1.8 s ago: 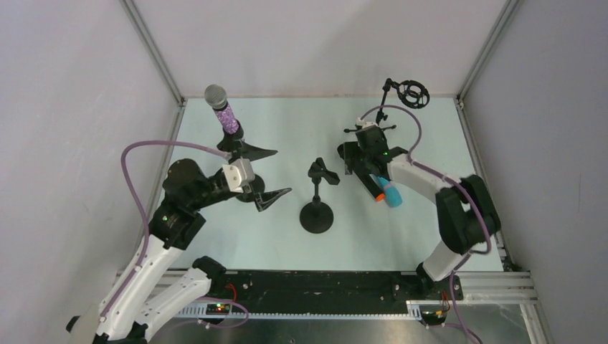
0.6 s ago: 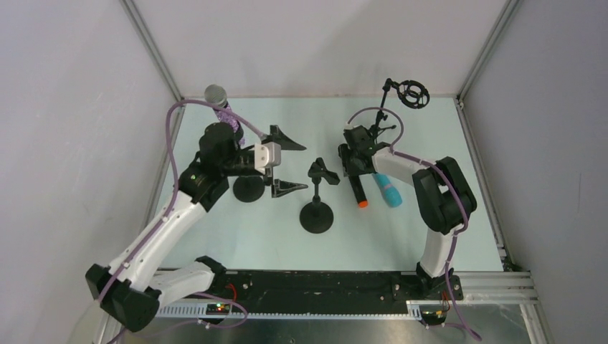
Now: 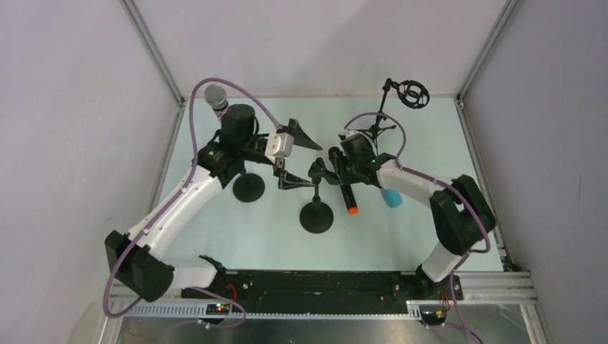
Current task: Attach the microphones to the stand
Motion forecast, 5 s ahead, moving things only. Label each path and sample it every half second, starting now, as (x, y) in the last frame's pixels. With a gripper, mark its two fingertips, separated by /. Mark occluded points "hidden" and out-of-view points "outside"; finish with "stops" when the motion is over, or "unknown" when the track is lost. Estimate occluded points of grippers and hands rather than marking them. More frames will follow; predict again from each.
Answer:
black microphone with orange end: (343, 180) (357, 154) (368, 131) (368, 122) (359, 117) (353, 116) (347, 117) (348, 119) (355, 119) stops
robot's left gripper: (323, 151)/(317, 184) (328, 154)/(320, 183) (331, 153)/(321, 182) (329, 155)/(321, 181) (329, 156)/(321, 181) (324, 168)/(321, 178) (322, 169)/(320, 180) (320, 162)/(321, 173) (317, 156)/(320, 166) stops
robot's right gripper: (338, 179)/(348, 177) (351, 156)/(362, 155) (362, 133)/(373, 132) (363, 125)/(373, 124) (352, 121)/(362, 117) (348, 121)/(358, 117) (341, 121)/(351, 116) (336, 129)/(347, 123) (348, 125)/(359, 122) stops

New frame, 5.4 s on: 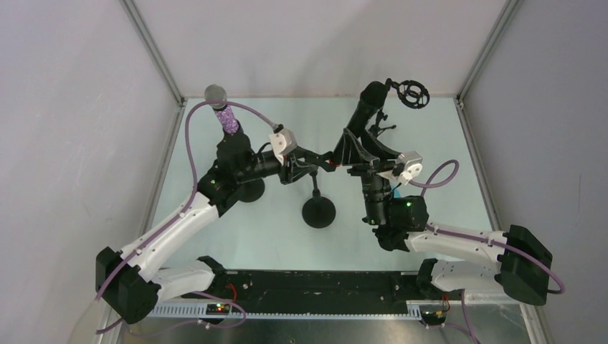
black microphone with orange end: (357, 123) (353, 130) (354, 134) (352, 139) (348, 143) (344, 145) (341, 147) (344, 145) (347, 144) (349, 142) (353, 142)
robot's left gripper: (313, 155)/(318, 165) (313, 155)/(318, 165) (313, 155)/(318, 165) (313, 155)/(318, 165) (313, 156)/(318, 166) (310, 149)/(320, 172) (311, 149)/(321, 178) (315, 158)/(319, 185) (317, 155)/(321, 176) stops
robot's right gripper: (347, 128)/(359, 126) (342, 137)/(354, 135) (342, 140)/(353, 139) (339, 145)/(351, 144) (336, 149)/(348, 148) (333, 151)/(345, 149) (330, 153)/(341, 151) (324, 156)/(342, 152) (320, 159)/(344, 153) (323, 151)/(352, 143) (326, 153)/(356, 146)

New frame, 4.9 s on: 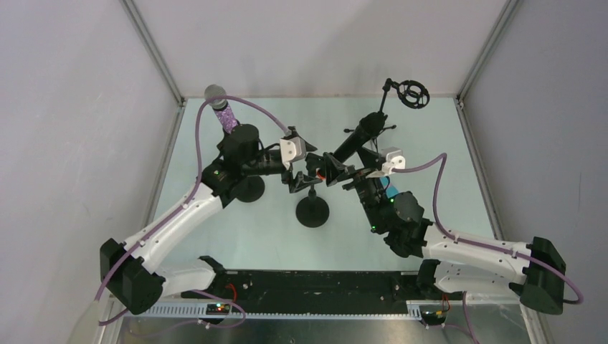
black microphone with orange end: (353, 143) (353, 142) (349, 192) (333, 256) (327, 258) (327, 258) (332, 252) (337, 245) (338, 244) (339, 243) (347, 236)
black round-base stand with spring clip: (313, 195) (313, 195) (315, 191) (315, 184) stops
robot's left gripper: (318, 151)/(323, 180) (319, 150)/(324, 179) (326, 156)/(327, 165) (322, 140)/(329, 162) (316, 131)/(325, 161) (286, 128)/(301, 165) (279, 131)/(296, 167) (275, 131)/(293, 166) (267, 133)/(286, 169) (267, 135)/(286, 170) (266, 138)/(285, 173)
robot's right gripper: (325, 152)/(356, 144) (343, 153)/(373, 147) (344, 166)/(374, 157) (342, 173)/(371, 165) (321, 238)/(342, 221) (320, 272)/(338, 253) (330, 256)/(338, 247) (336, 254)/(344, 229) (313, 225)/(338, 219) (317, 251)/(342, 257) (334, 239)/(357, 253)

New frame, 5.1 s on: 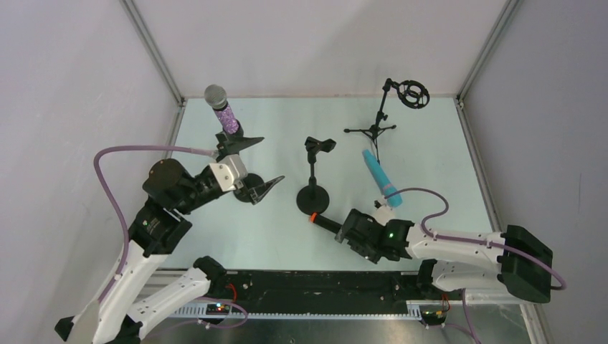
black microphone with orange end: (348, 235) (352, 225) (353, 224) (355, 224) (356, 213) (375, 141) (374, 95) (365, 88) (355, 90) (351, 94) (351, 100)
robot's left gripper: (266, 138)/(285, 173) (267, 138)/(286, 173) (267, 138)/(285, 173) (273, 148)/(288, 183) (286, 153)/(297, 188) (296, 127)/(311, 158) (307, 135)/(318, 166) (309, 131)/(319, 161) (313, 134)/(320, 159) (313, 133)/(321, 160) (316, 141)/(317, 146)
robot's right gripper: (337, 237)/(361, 251) (351, 215)/(372, 234) (352, 214)/(370, 234) (359, 215)/(366, 224) (352, 209)/(362, 214) (369, 136)/(381, 136) (366, 87)/(379, 85) (357, 83)/(370, 79) (348, 86)/(360, 81) (345, 86)/(358, 82) (345, 91)/(357, 87)

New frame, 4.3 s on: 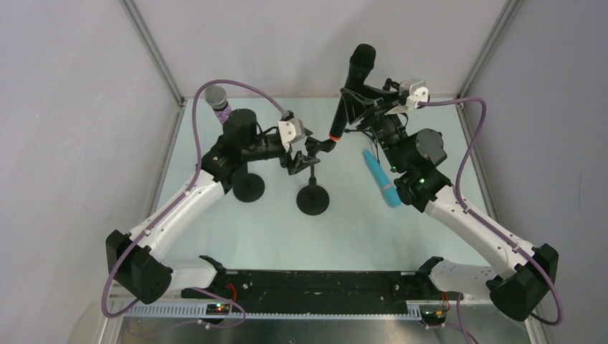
black microphone with orange end: (351, 91) (351, 97) (351, 104) (351, 110) (348, 116) (346, 122) (344, 124) (343, 123) stops
robot's left gripper: (313, 134)/(320, 159) (316, 142)/(318, 147) (315, 141)/(317, 147) (314, 140)/(317, 146) (315, 140)/(317, 146) (315, 140)/(317, 147) (313, 135)/(319, 150) (311, 129)/(322, 157) (307, 122)/(321, 150) (299, 153)/(315, 175) (313, 160)/(325, 177)
robot's right gripper: (344, 87)/(357, 82) (345, 88)/(357, 84) (344, 98)/(356, 95) (344, 105)/(356, 104) (342, 111)/(354, 110) (337, 119)/(349, 119) (336, 120)/(348, 120) (336, 118)/(347, 118) stops

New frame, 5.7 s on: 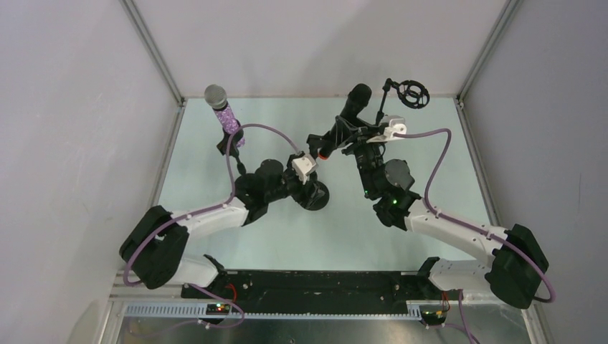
black microphone with orange end: (345, 121) (349, 118) (350, 106) (335, 86) (324, 81) stops
black round-base stand with spring clip: (314, 177) (316, 174) (315, 158) (304, 135) (298, 135) stops
robot's left gripper: (311, 174)/(324, 192) (315, 175)/(318, 178) (314, 159)/(317, 161) (298, 132)/(309, 138) (300, 147)/(321, 161) (316, 182)/(329, 201) (311, 188)/(322, 210) (312, 174)/(324, 196) (306, 165)/(320, 190) (304, 149)/(320, 175) (304, 149)/(320, 175)
robot's right gripper: (339, 115)/(351, 114) (343, 113)/(355, 113) (343, 101)/(355, 102) (331, 81)/(342, 82) (318, 78)/(328, 77) (315, 78)/(326, 77) (307, 83)/(327, 82) (309, 84)/(337, 82) (385, 81)/(415, 84) (425, 89)/(445, 107) (419, 90)/(429, 110)

